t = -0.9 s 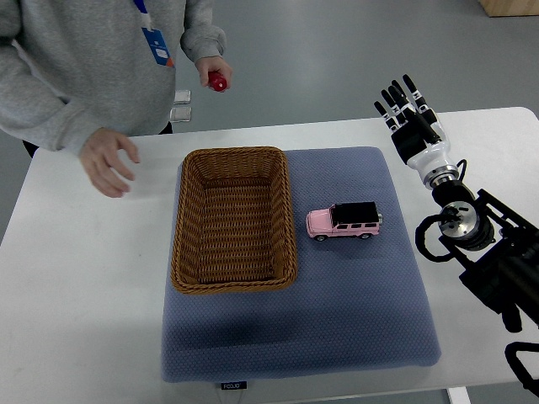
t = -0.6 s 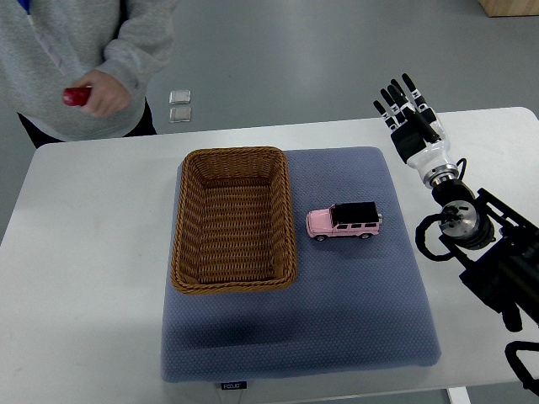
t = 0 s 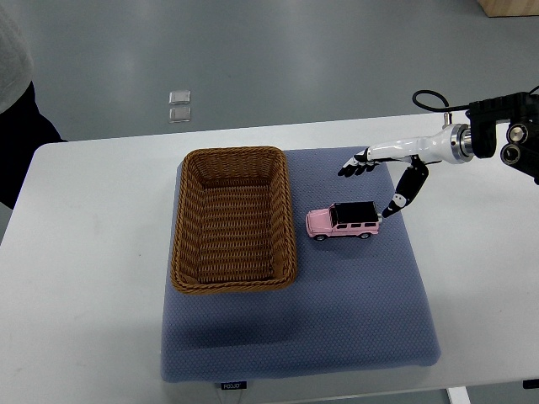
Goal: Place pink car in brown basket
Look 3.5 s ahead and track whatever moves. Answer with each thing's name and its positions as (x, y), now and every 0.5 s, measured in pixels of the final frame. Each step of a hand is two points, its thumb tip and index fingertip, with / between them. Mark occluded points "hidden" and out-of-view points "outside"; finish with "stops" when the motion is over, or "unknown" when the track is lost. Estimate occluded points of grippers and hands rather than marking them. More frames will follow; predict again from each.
pink toy car: (344, 221) (344, 221) (344, 221) (346, 224) (358, 185) (291, 172) (240, 203) (234, 217)
black and white robot hand: (385, 215)/(340, 174) (371, 225)/(332, 184) (359, 238)/(324, 195) (363, 238)/(332, 205) (382, 197)/(346, 166) (313, 182)/(279, 150) (257, 211)/(226, 181) (253, 223)/(215, 180)

